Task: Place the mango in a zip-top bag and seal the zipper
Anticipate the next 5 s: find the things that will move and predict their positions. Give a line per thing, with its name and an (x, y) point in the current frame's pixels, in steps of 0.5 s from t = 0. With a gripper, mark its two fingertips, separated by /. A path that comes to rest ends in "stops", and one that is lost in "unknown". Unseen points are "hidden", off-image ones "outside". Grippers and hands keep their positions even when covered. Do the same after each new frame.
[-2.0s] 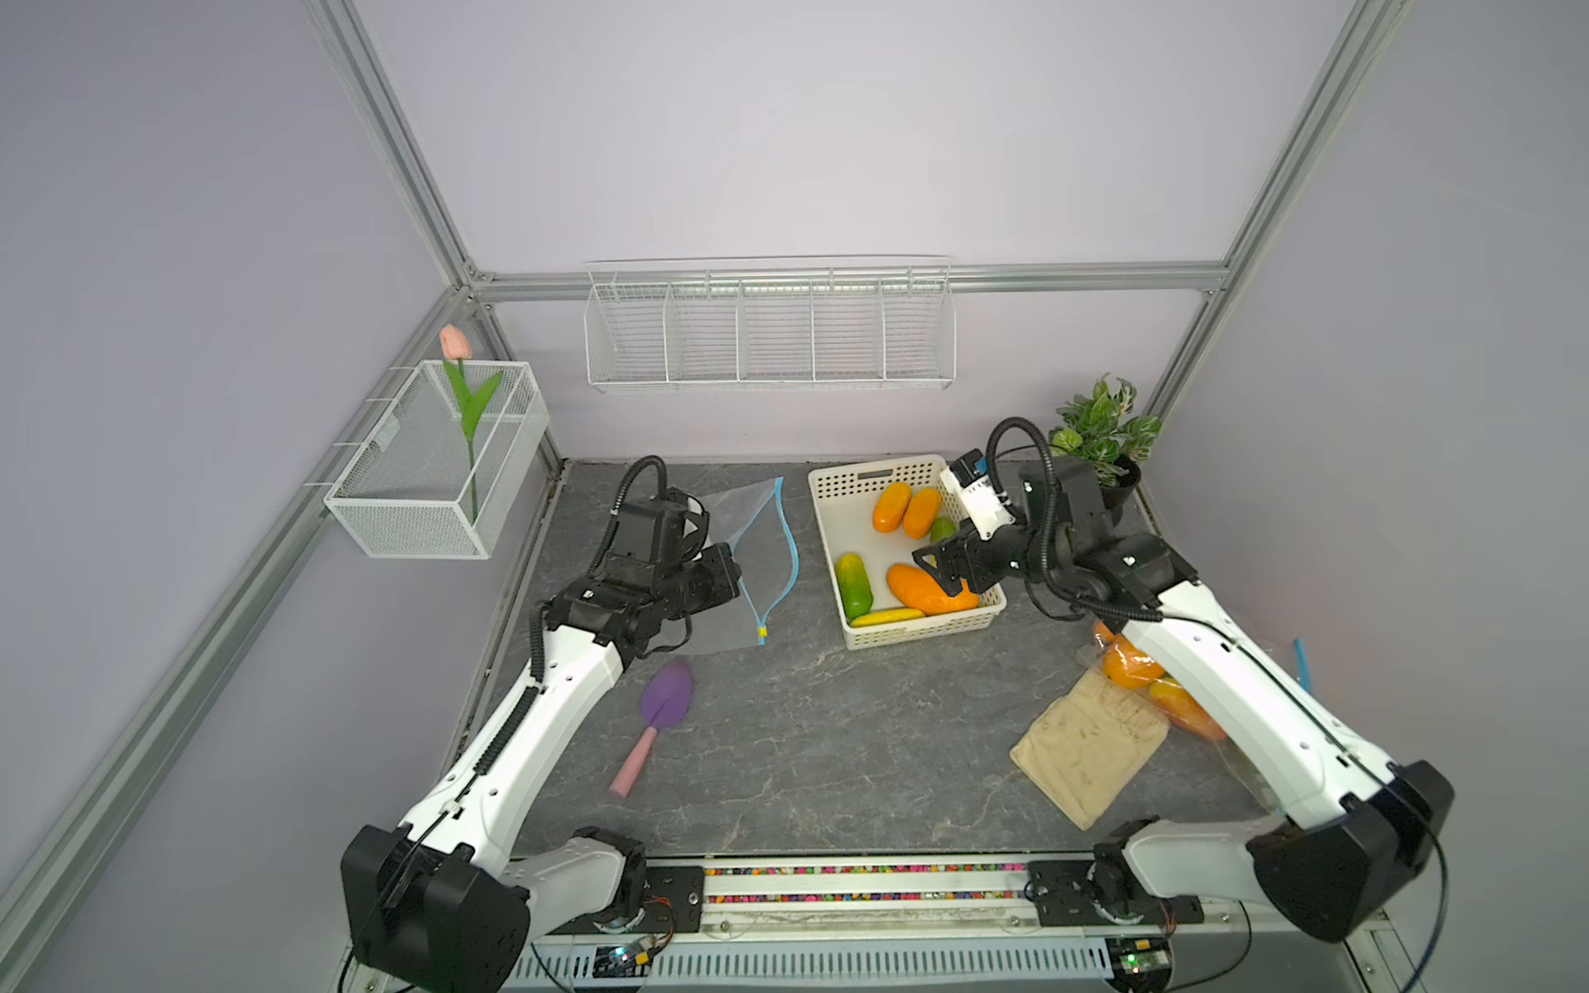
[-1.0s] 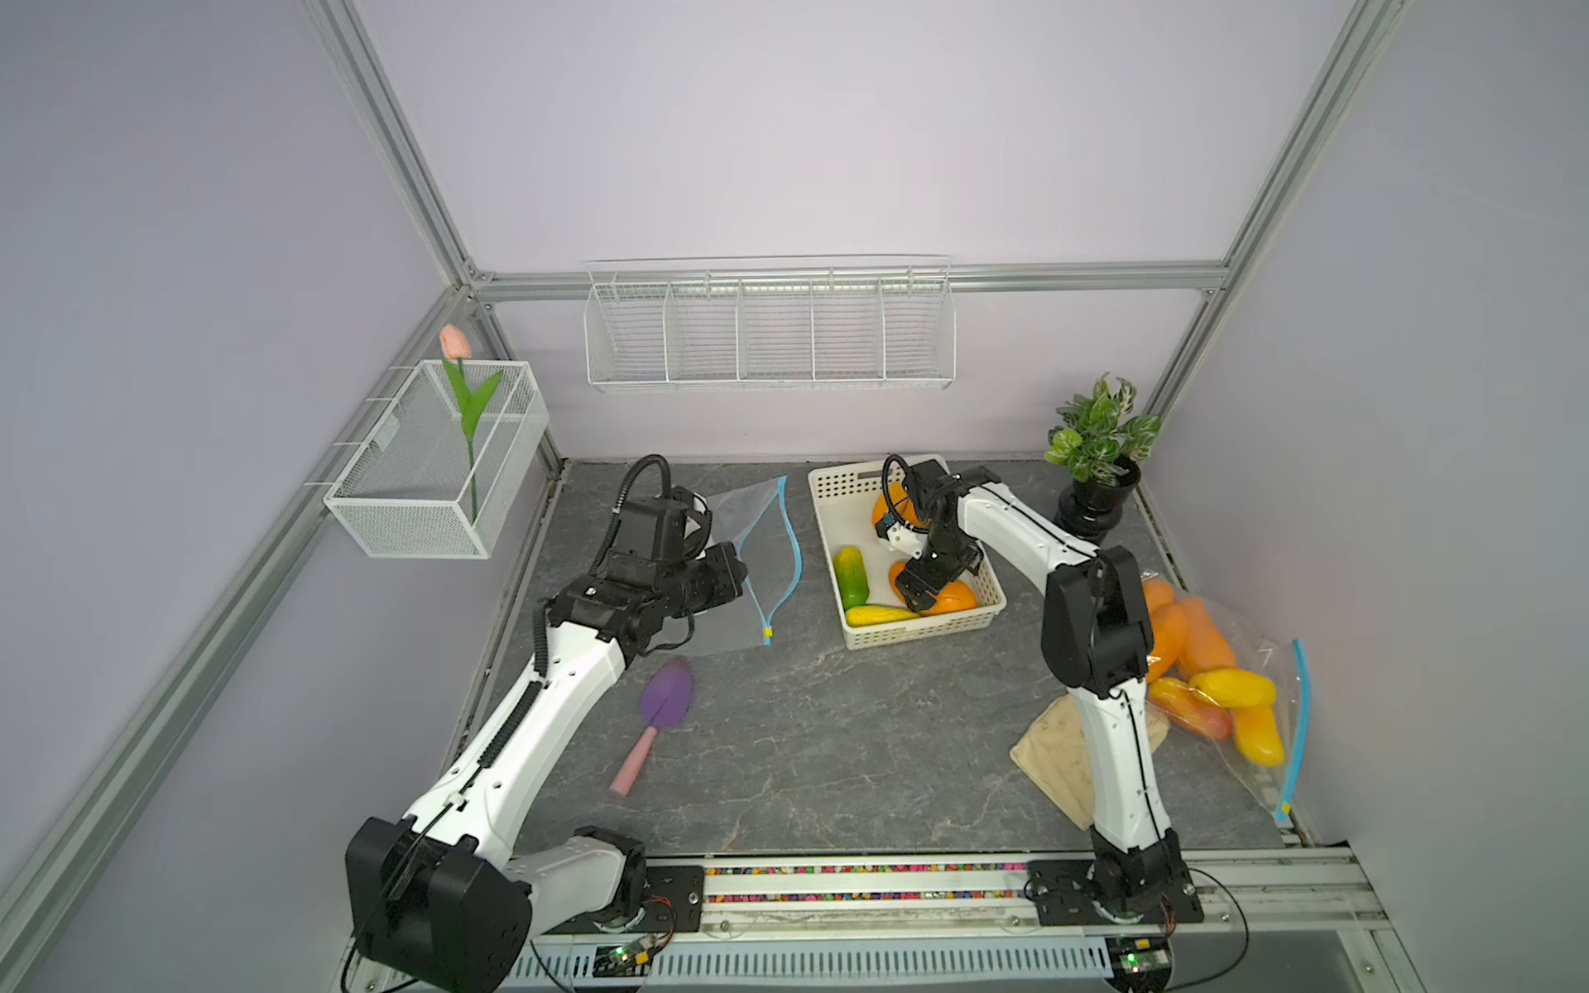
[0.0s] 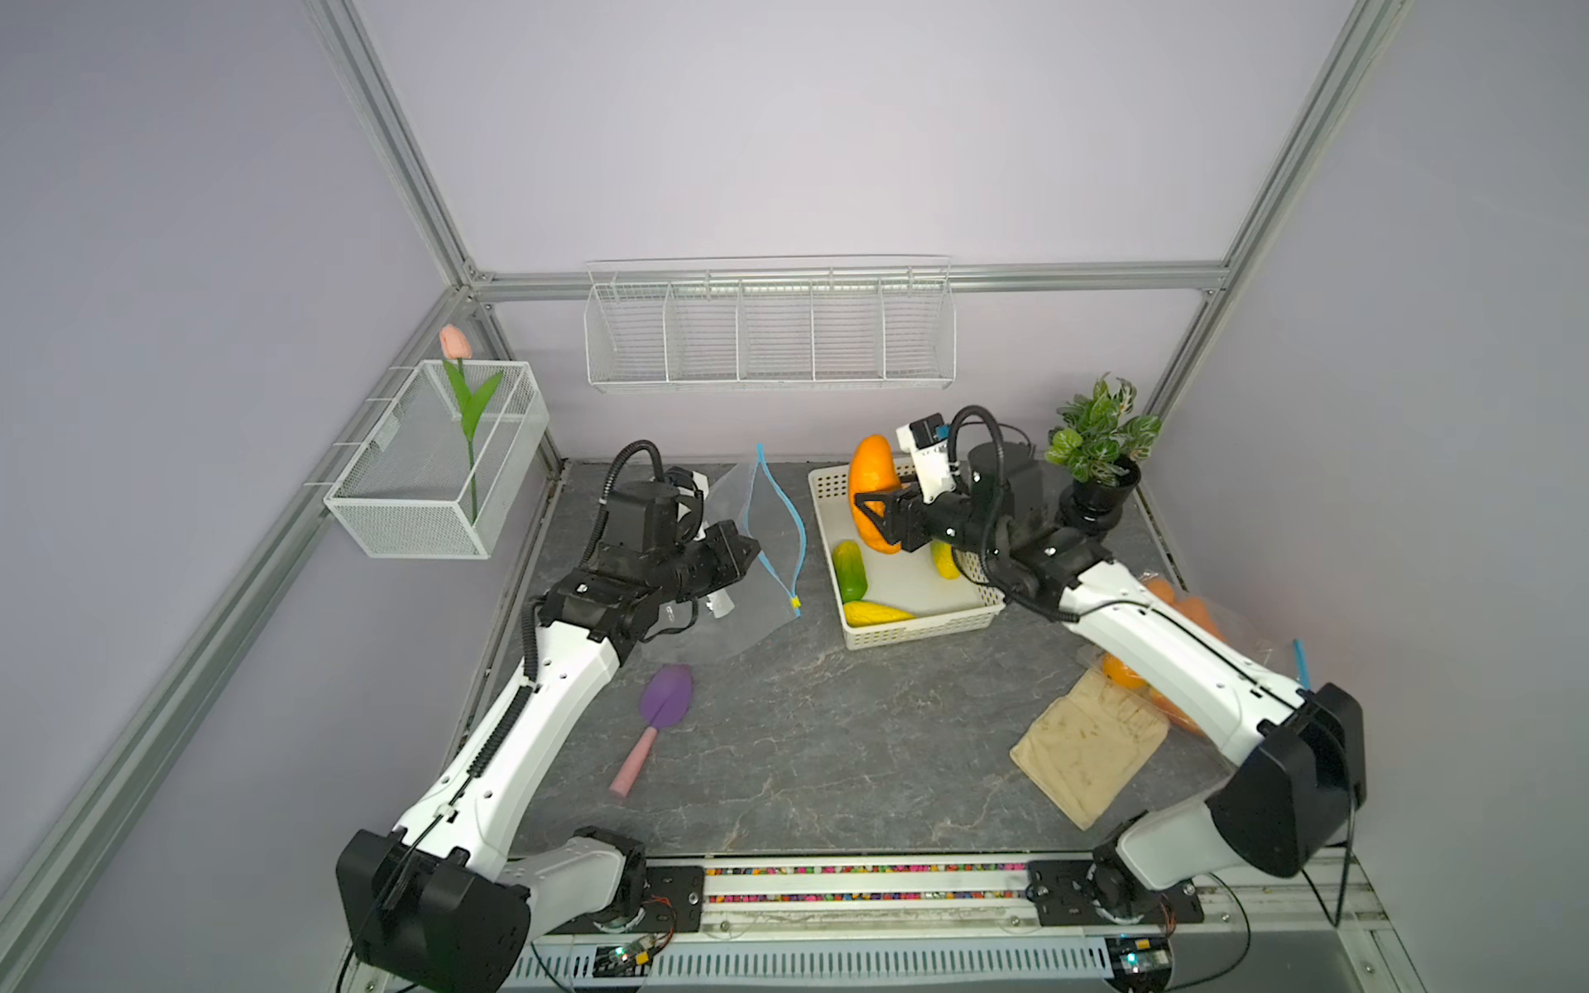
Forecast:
large orange mango: (874, 492) (812, 457) (790, 487) (719, 615) (708, 628) stops
green-yellow mango: (849, 571) (849, 571) (849, 571) (849, 571) (849, 571) (850, 571) (851, 545) (819, 477) (750, 487) hidden hidden
robot's left gripper: (757, 548)/(757, 547) (766, 531)/(767, 530) (766, 525)/(767, 525) (746, 515)/(747, 515) (740, 516)/(741, 515) (742, 521)/(743, 520) (742, 522)/(744, 521) (744, 523)/(744, 523) (734, 528)/(735, 528) stops
robot's right gripper: (861, 494)/(888, 481) (803, 459)/(831, 447) (774, 492)/(807, 479) (791, 496)/(837, 476) (848, 538)/(896, 537) (836, 570)/(874, 569) (842, 558)/(865, 556) (795, 473)/(817, 464) (733, 501)/(766, 489) (831, 487)/(880, 477) (927, 542)/(969, 544)

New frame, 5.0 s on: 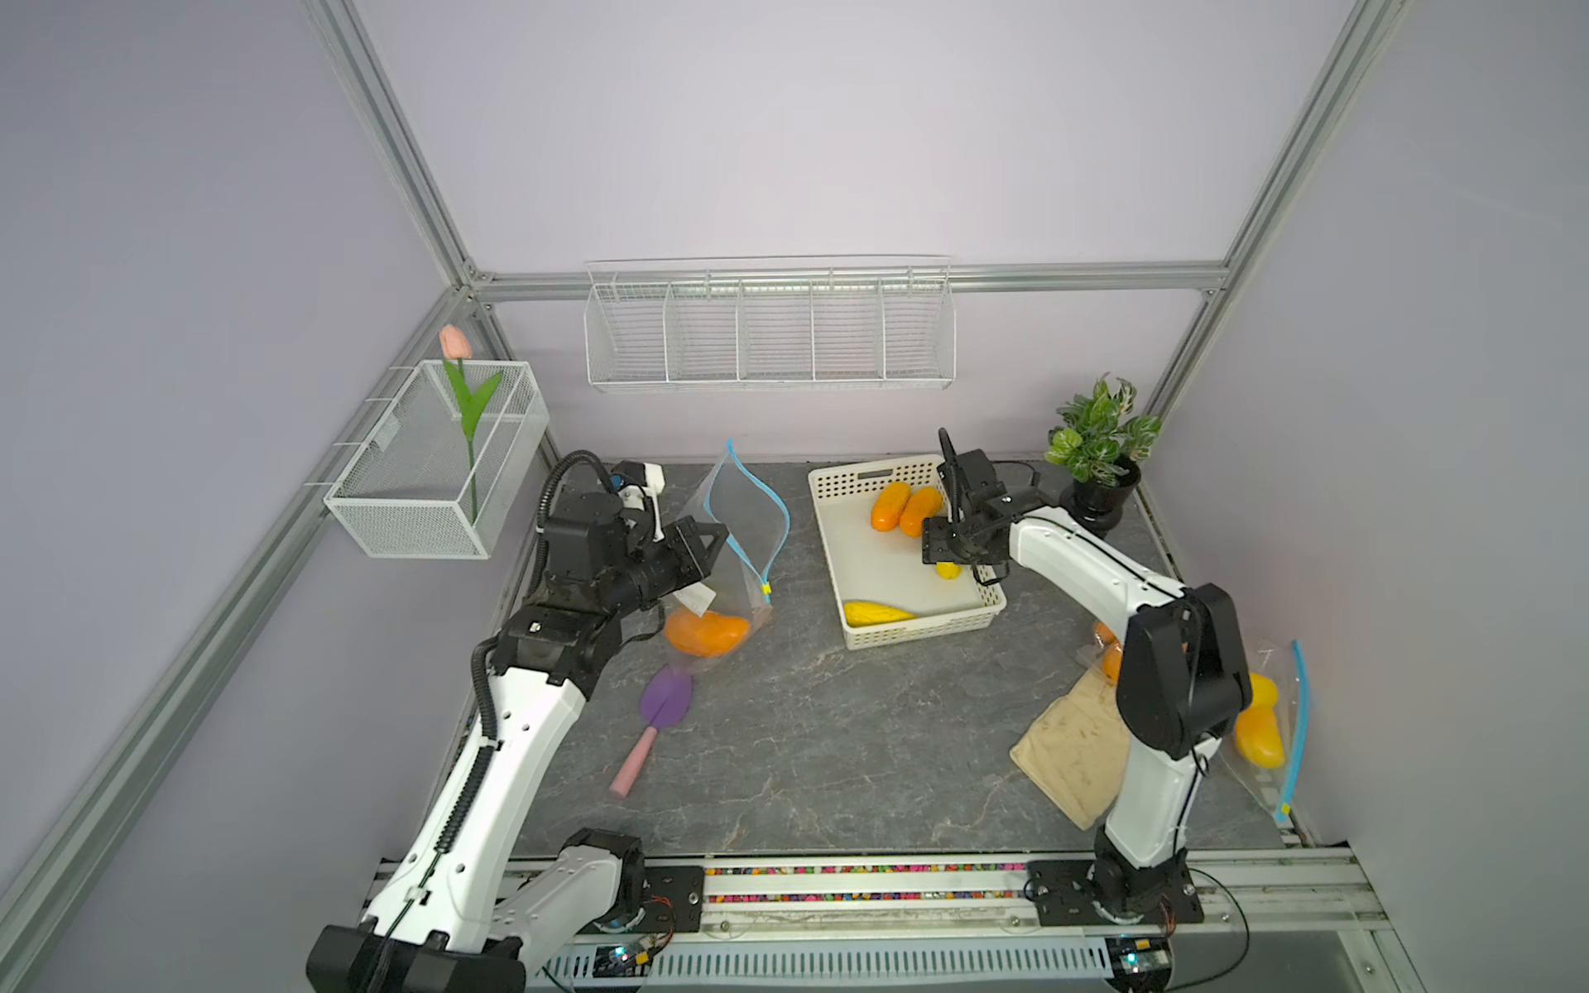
green-yellow mango: (946, 551) (944, 549) (915, 522) (762, 496) (730, 598) stops
small orange mango: (921, 511) (916, 511) (909, 514) hidden hidden hidden (919, 511) (915, 508) (787, 494) (725, 573) (720, 586)
robot's right gripper: (927, 542)/(969, 544) (927, 548)/(958, 548) (910, 524)/(929, 523) (757, 510)/(773, 503) (791, 503)/(837, 486) (887, 505)/(935, 513) (909, 501)/(945, 521) (906, 511)/(923, 521) (781, 521)/(797, 513) (757, 553)/(794, 526) (893, 483)/(935, 501)

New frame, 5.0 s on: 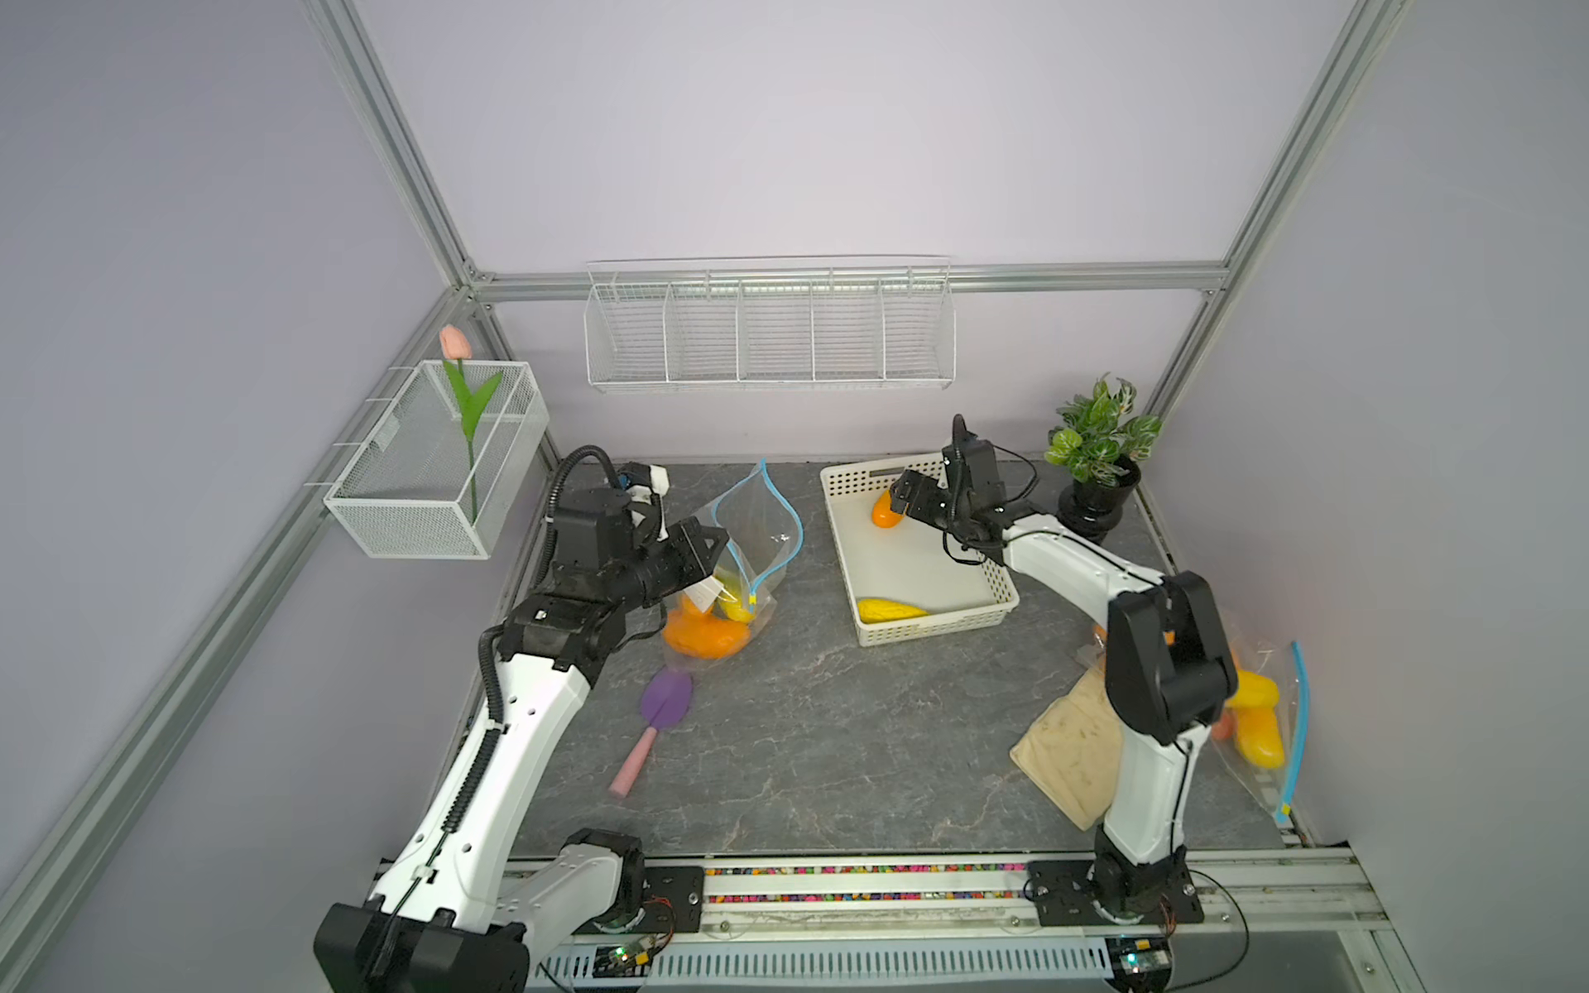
small orange mango: (891, 504) (891, 506) (867, 505) (776, 488) (732, 571) stops
yellow mango: (891, 608) (891, 608) (891, 608) (891, 608) (891, 608) (892, 608) (899, 610) (902, 605) (905, 599) (870, 556) (792, 472)
robot's right gripper: (893, 483)/(935, 501) (878, 490)/(907, 508) (877, 498)/(893, 505) (769, 495)/(785, 491) (785, 512)/(832, 498) (881, 581)/(931, 569) (878, 621)/(918, 596) (887, 594)/(920, 571) (880, 591)/(912, 574) (887, 569)/(902, 562) (787, 451)/(802, 438)

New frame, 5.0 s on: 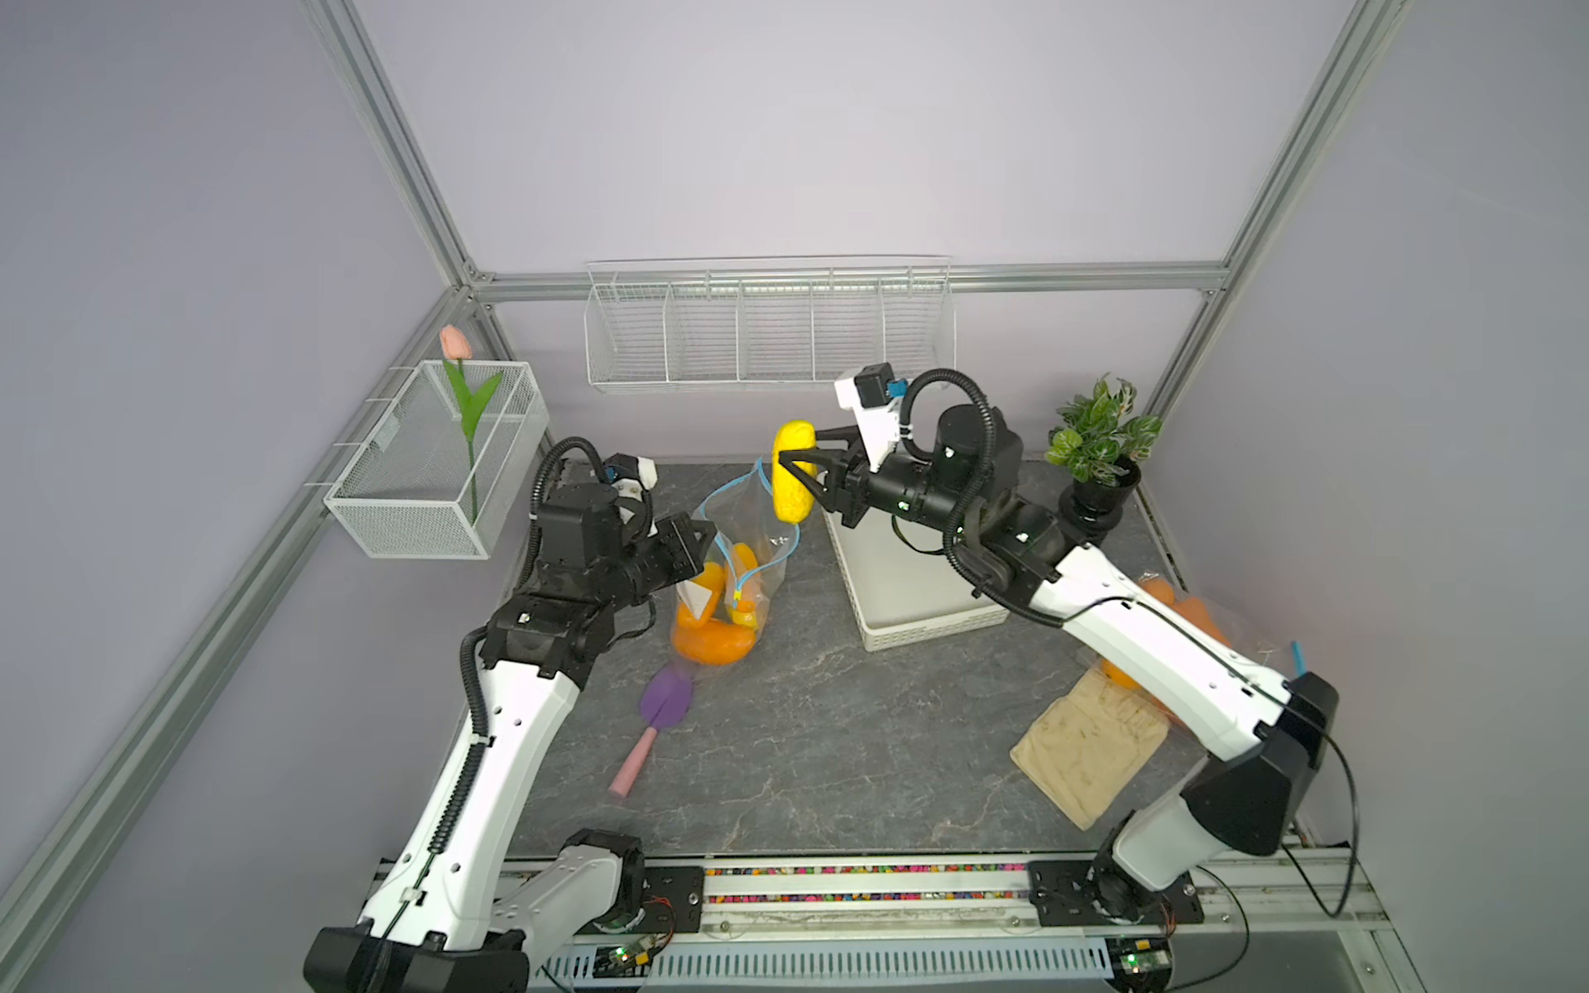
large orange mango: (713, 643) (720, 645) (757, 655) (788, 652) (766, 645) (742, 643) stops
green-yellow mango: (740, 611) (745, 611) (772, 613) (801, 611) (794, 617) (780, 631) (783, 639) (785, 646) stops
small orange mango: (703, 593) (707, 597) (730, 616) (759, 615) (754, 603) (747, 598) (763, 603) (775, 606) stops
small orange mango: (740, 576) (744, 585) (764, 583) (792, 584) (797, 591) (792, 593) (805, 609) (815, 622) (819, 627) stops
yellow mango: (792, 472) (751, 559) (747, 549) (773, 551) (785, 547) (790, 559) (822, 591) (847, 616) stops
clear zip-top bag with blue zipper: (732, 568) (735, 571) (752, 573) (780, 573) (779, 568) (772, 568) (789, 580) (803, 590) (808, 594) stops
robot's left gripper: (712, 529)/(713, 529) (711, 528)/(713, 528) (745, 490)/(746, 490) (766, 499)/(767, 499) (769, 510)/(770, 510) (718, 510)/(757, 519) (682, 509)/(727, 527) (729, 504)/(763, 530) (763, 525)/(786, 553) (781, 524)/(793, 542) (786, 532)/(787, 533)
robot's right gripper: (787, 452)/(802, 438) (736, 513)/(774, 478) (839, 551)/(864, 482) (829, 562)/(838, 494) (789, 561)/(789, 547) (791, 536)/(791, 534) (789, 505)/(790, 503) (795, 529)/(796, 527) (813, 541)/(813, 540) (817, 549)/(818, 547) (824, 553)/(835, 516)

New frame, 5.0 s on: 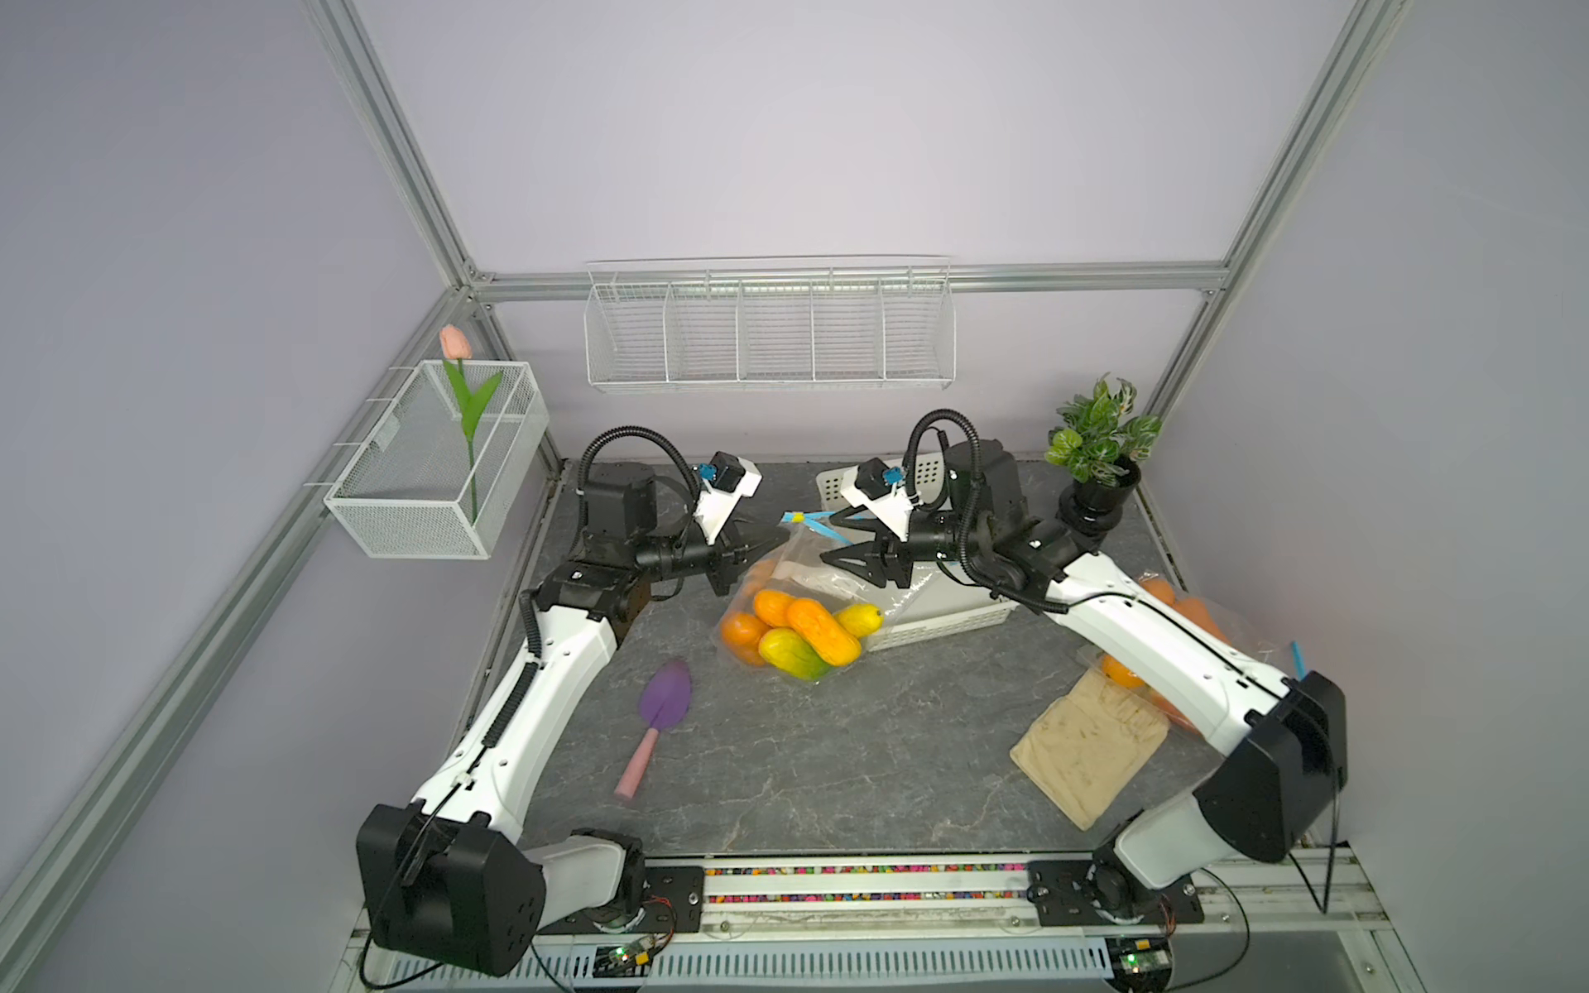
large orange mango: (747, 636) (735, 623) (732, 623) (732, 623) (732, 631) (722, 609) (699, 585) (678, 551) (705, 571) (732, 601) (737, 603)
green-yellow mango: (792, 653) (777, 643) (777, 643) (777, 643) (780, 642) (769, 623) (745, 587) (720, 534) (737, 551) (770, 591) (772, 593)
small orange mango: (777, 611) (767, 601) (767, 601) (767, 601) (761, 602) (752, 584) (723, 555) (688, 516) (745, 514) (792, 556) (809, 578)
small orange mango: (824, 633) (812, 621) (812, 621) (812, 621) (808, 612) (796, 593) (764, 556) (725, 501) (750, 514) (755, 559) (755, 571)
yellow mango: (849, 621) (844, 616) (844, 616) (844, 616) (839, 604) (830, 588) (795, 547) (745, 482) (757, 489) (787, 524) (787, 531)
clear zip-top bag with blue zipper: (814, 598) (814, 591) (814, 591) (814, 591) (801, 581) (787, 563) (760, 530) (723, 484) (740, 509) (790, 568) (794, 576)
robot's left gripper: (787, 533)/(788, 534) (781, 522)/(781, 523) (779, 520)/(780, 521) (778, 518)/(779, 519) (766, 516)/(767, 517) (729, 489)/(730, 490) (696, 466)/(697, 466) (677, 423)/(678, 423) (663, 496)/(719, 478) (621, 510)/(685, 493) (574, 597)/(641, 567)
robot's right gripper: (822, 555)/(832, 519) (808, 518)/(817, 478) (792, 527)/(794, 508) (785, 507)/(786, 500) (815, 519)/(817, 512) (895, 519)/(898, 514) (901, 530)/(933, 490) (993, 570)/(1049, 547) (1032, 598)/(1093, 595) (1044, 607)/(1105, 610) (1042, 622)/(1102, 624)

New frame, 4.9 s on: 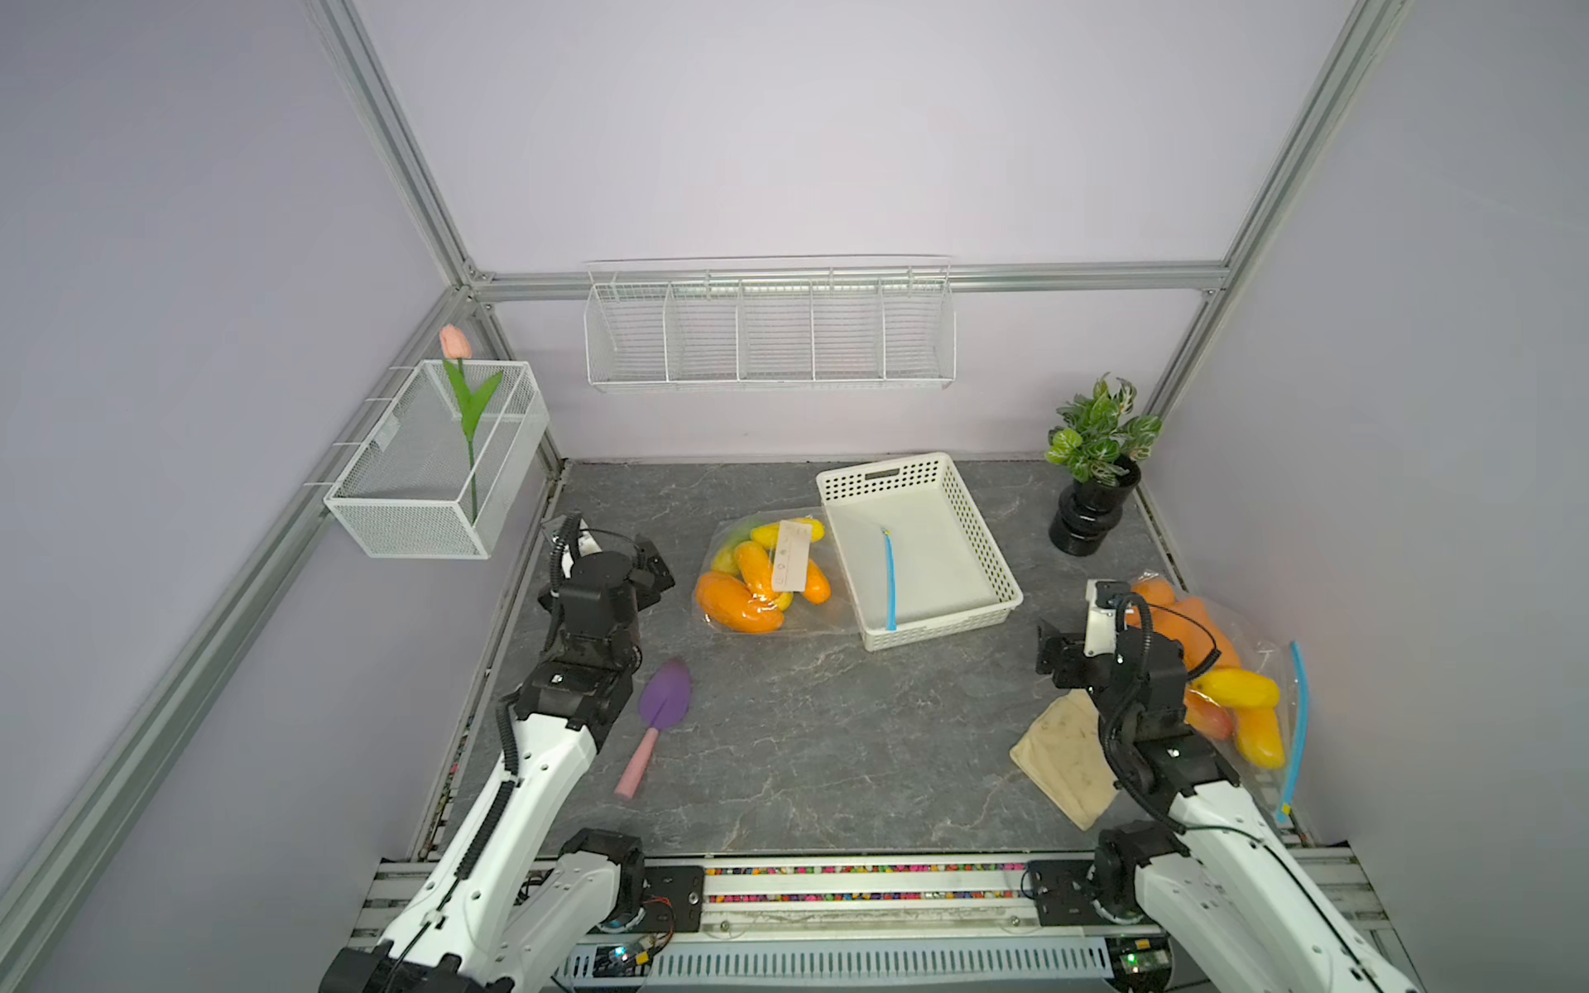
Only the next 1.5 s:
robot's left gripper: (574, 573)/(641, 541) (587, 625)/(651, 607) (604, 590)/(665, 579) (605, 594)/(666, 584)
robot's right gripper: (1044, 620)/(1104, 622) (1029, 620)/(1084, 620) (1012, 588)/(1065, 581) (1032, 591)/(1085, 590)

